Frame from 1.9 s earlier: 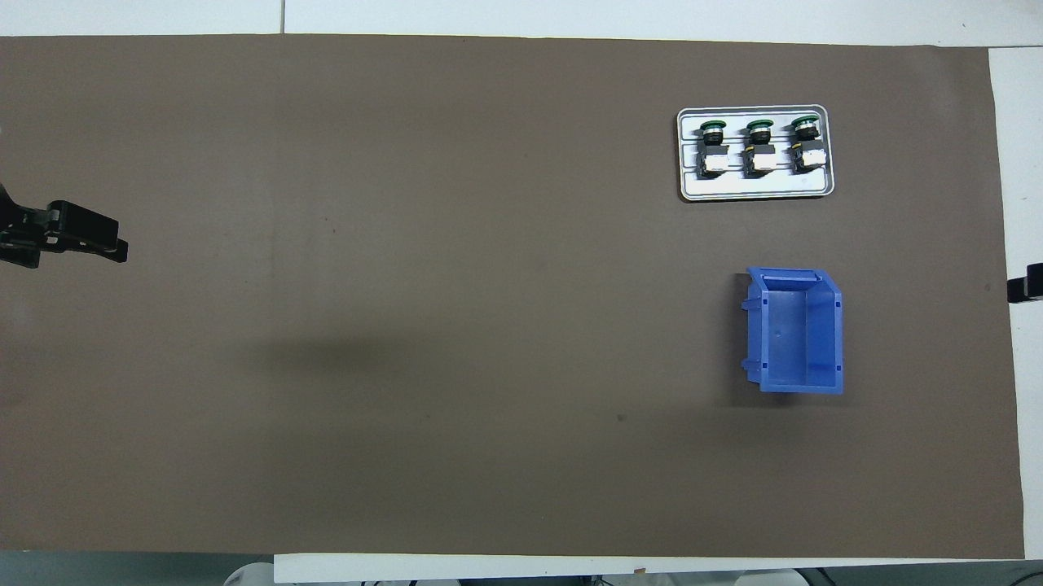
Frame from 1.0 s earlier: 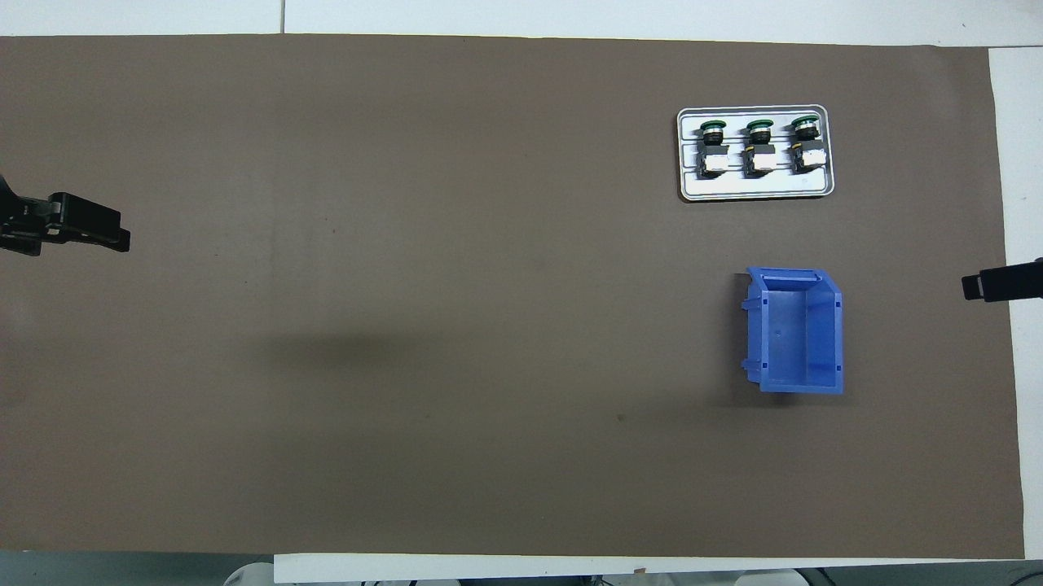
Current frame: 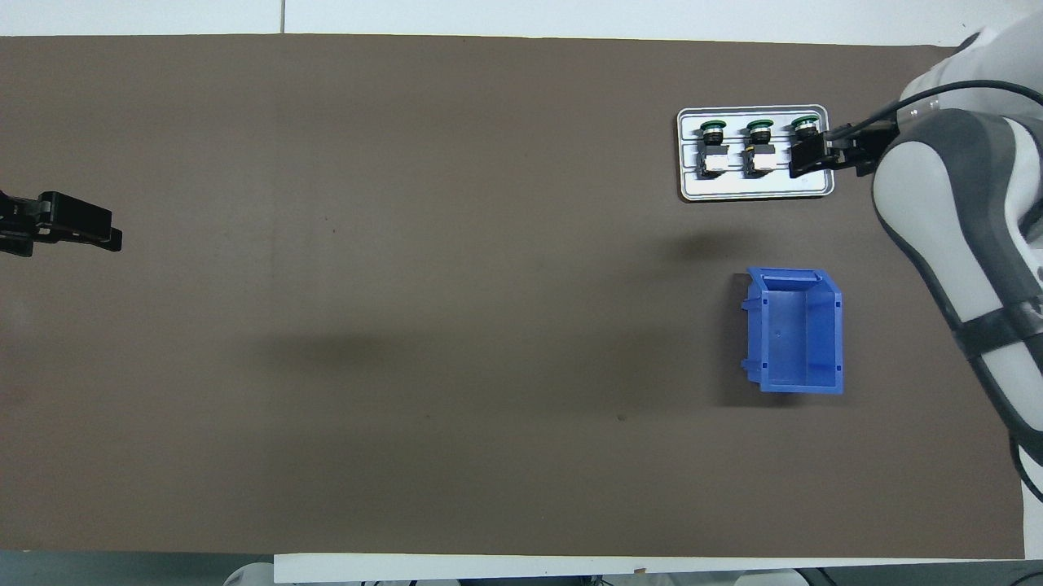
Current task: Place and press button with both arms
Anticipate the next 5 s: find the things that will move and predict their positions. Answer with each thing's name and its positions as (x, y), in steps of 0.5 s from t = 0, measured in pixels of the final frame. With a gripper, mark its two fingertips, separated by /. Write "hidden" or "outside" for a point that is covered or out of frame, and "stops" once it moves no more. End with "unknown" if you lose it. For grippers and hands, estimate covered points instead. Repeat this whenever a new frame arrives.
green-capped push button: (714, 148) (714, 148) (714, 148) (714, 148) hidden hidden hidden hidden (748, 146) hidden hidden
robot's right gripper: (860, 172)/(797, 173) (804, 150)/(744, 161) (778, 138)/(725, 148) (752, 127)/(700, 138) (735, 132)/(687, 143) (730, 134)/(690, 142) (719, 137)/(700, 141) (728, 134)/(709, 138) (761, 139)/(739, 135) (717, 184)/(699, 168) (642, 226)/(631, 205)

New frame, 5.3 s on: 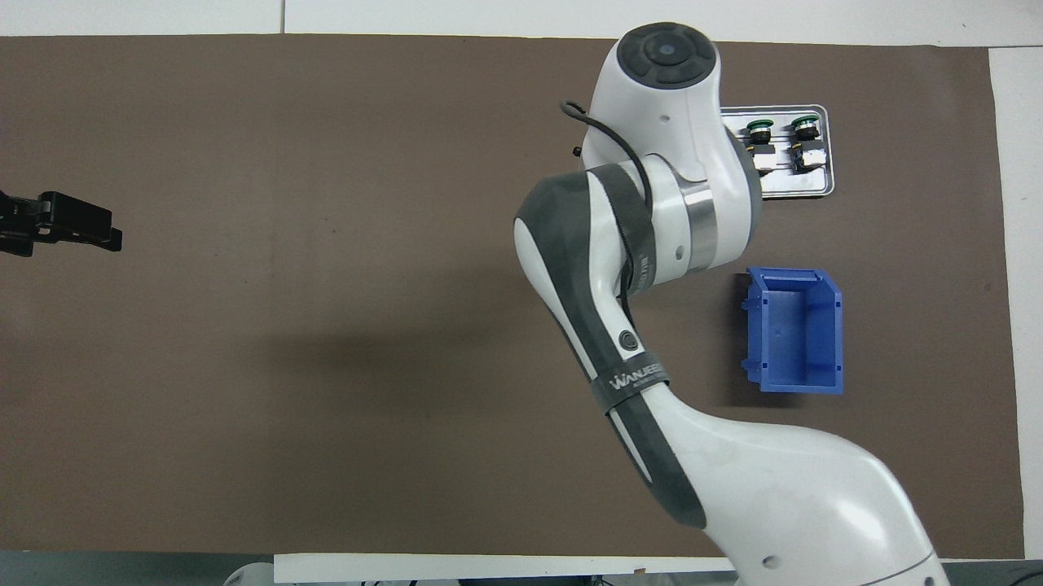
robot's left gripper: (110, 240)/(26, 246) (110, 240)/(26, 246) (110, 240)/(26, 246) (110, 240)/(26, 246) (110, 240)/(26, 246) (111, 239)/(26, 248) (117, 224)/(40, 268) (182, 211)/(146, 287) (325, 204)/(332, 275) (463, 240)/(471, 303) (507, 249)/(518, 305)
robot's right gripper: (600, 260)/(592, 240) (558, 278)/(554, 258) (568, 284)/(565, 265) (535, 309)/(532, 290) (541, 319)/(538, 299) (552, 330)/(541, 284) (640, 280)/(608, 240) (761, 224)/(712, 190) (869, 199)/(812, 169) (917, 198)/(857, 172) (1035, 209)/(964, 194)

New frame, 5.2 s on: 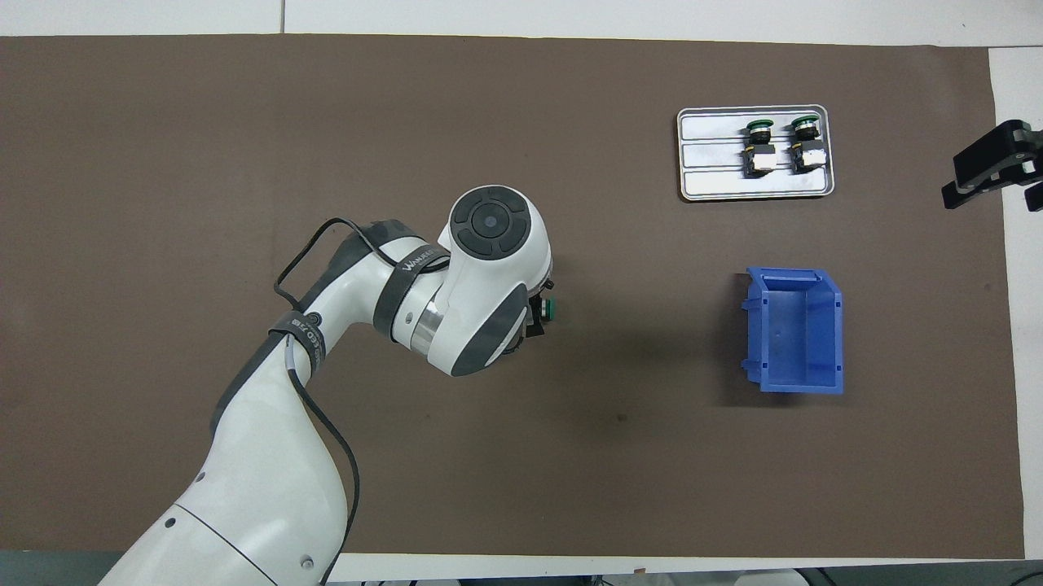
green-capped push button: (528, 308) hidden hidden hidden hidden (517, 249) (538, 251) (537, 241) (537, 242) stops
robot's left gripper: (519, 254)/(530, 310) (540, 280)/(548, 336) (539, 283)/(547, 332) (542, 292)/(547, 329) (544, 292)/(547, 315) (523, 238)/(529, 264) (551, 237)/(555, 264) (541, 223)/(544, 249) stops
robot's right gripper: (1033, 202)/(955, 198) (1027, 212)/(941, 198) (1037, 256)/(949, 226) outside/(972, 193) outside/(948, 213) (1041, 237)/(941, 227) stops

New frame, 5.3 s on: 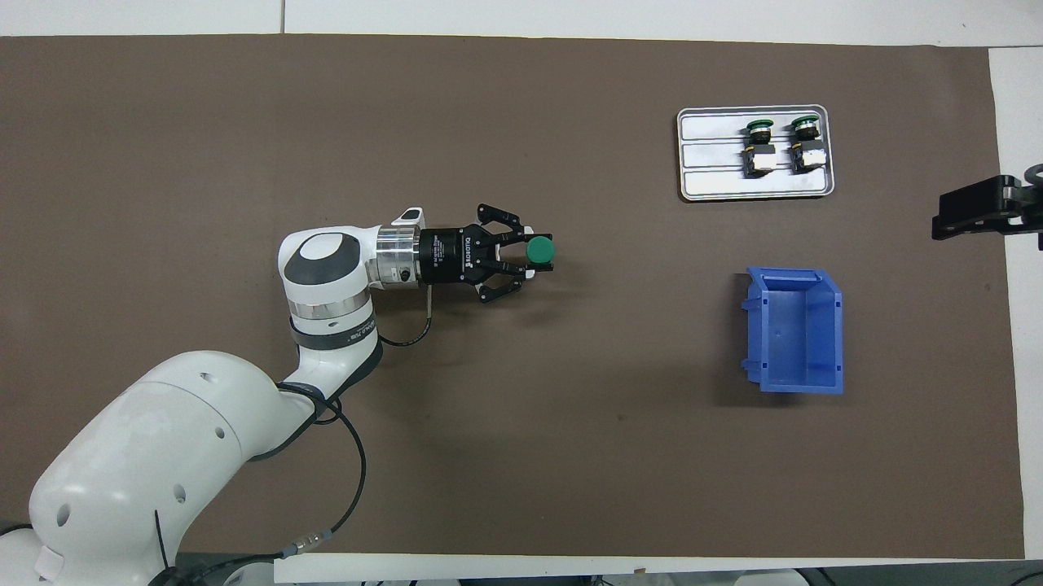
green-capped push button: (539, 252) (551, 256) (558, 262) stops
robot's left gripper: (548, 235)/(550, 261) (559, 239)/(560, 264) (565, 245)/(567, 270) (568, 247)/(569, 271) (557, 232)/(562, 286) (550, 232)/(554, 290) (533, 232)/(531, 291) (488, 217)/(474, 278) (489, 201)/(456, 260) (531, 226)/(477, 269) (544, 242)/(528, 250)

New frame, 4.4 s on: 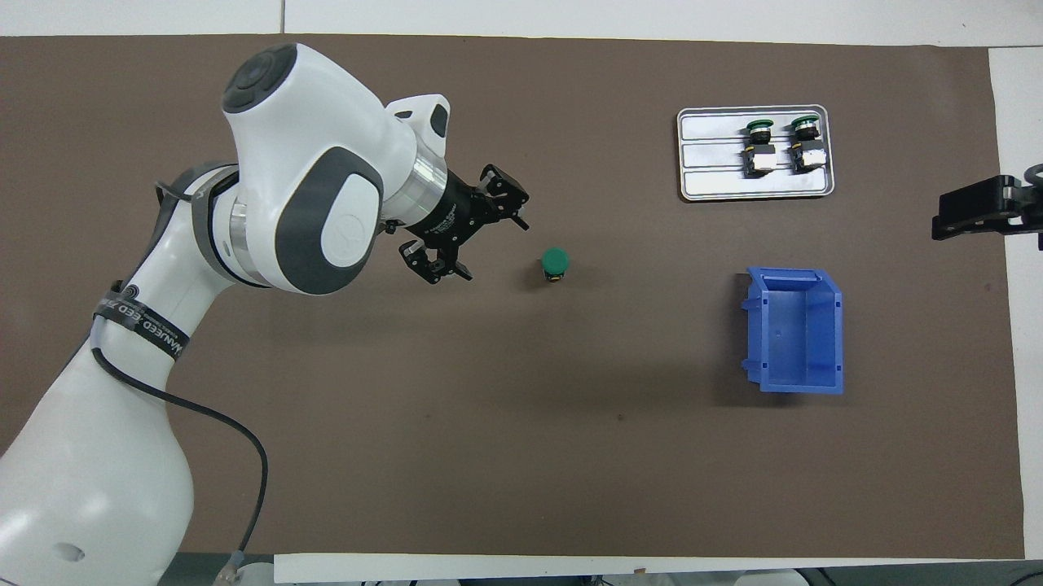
robot's left gripper: (520, 222)/(468, 268) (542, 240)/(518, 255) (544, 246)/(543, 246) (531, 248)/(530, 248) (554, 255)/(553, 255) (562, 261)/(562, 261) (559, 265)/(558, 265) (560, 266)/(559, 266) (559, 267)/(559, 267) (548, 254)/(545, 255) (499, 186)/(448, 219)
robot's right gripper: (1041, 239)/(941, 229) (1041, 239)/(941, 229) (1041, 239)/(941, 229) (1041, 239)/(941, 229) (1041, 239)/(941, 229) (1041, 239)/(941, 229) outside/(943, 229) (1040, 249)/(939, 240) (1040, 249)/(939, 241) (1040, 249)/(939, 241) (1019, 251)/(924, 255)

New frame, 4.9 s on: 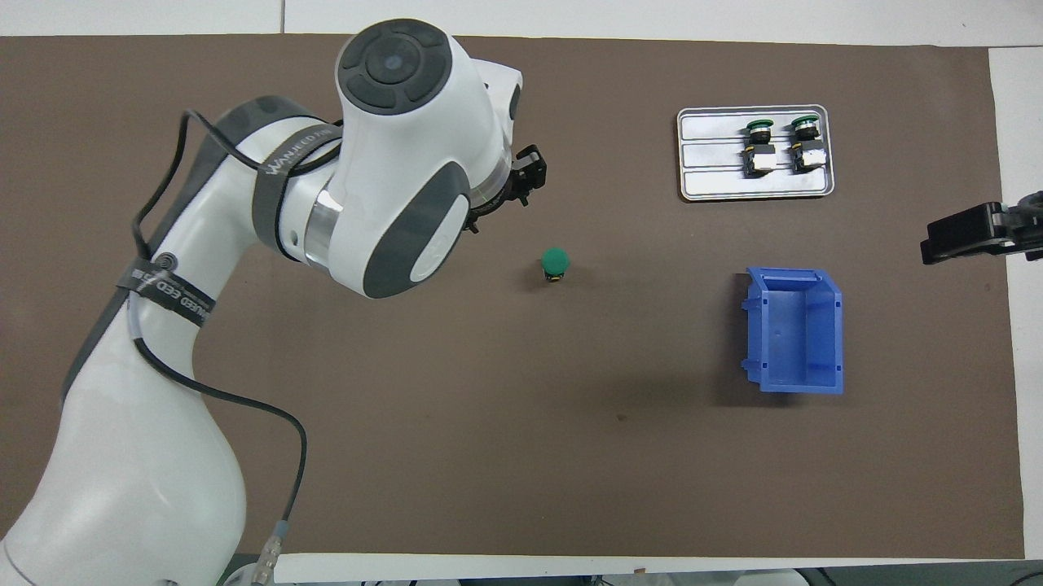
robot's left gripper: (518, 198)/(477, 222) (354, 171)/(290, 213) (156, 212)/(77, 239) (91, 244)/(9, 261) (98, 251)/(16, 259) (95, 258)/(13, 261) (91, 259)/(9, 263) (97, 260)/(15, 263) (120, 261)/(38, 260) (115, 261)/(33, 261) (111, 261)/(30, 261)
robot's right gripper: (1029, 249)/(931, 252) (994, 251)/(906, 256) (871, 209)/(794, 213) (760, 188)/(694, 187) (673, 202)/(613, 198) (616, 215)/(558, 212) (572, 235)/(517, 231) (577, 248)/(524, 246) (573, 265)/(526, 263) (579, 269)/(539, 268) (580, 259)/(540, 258)

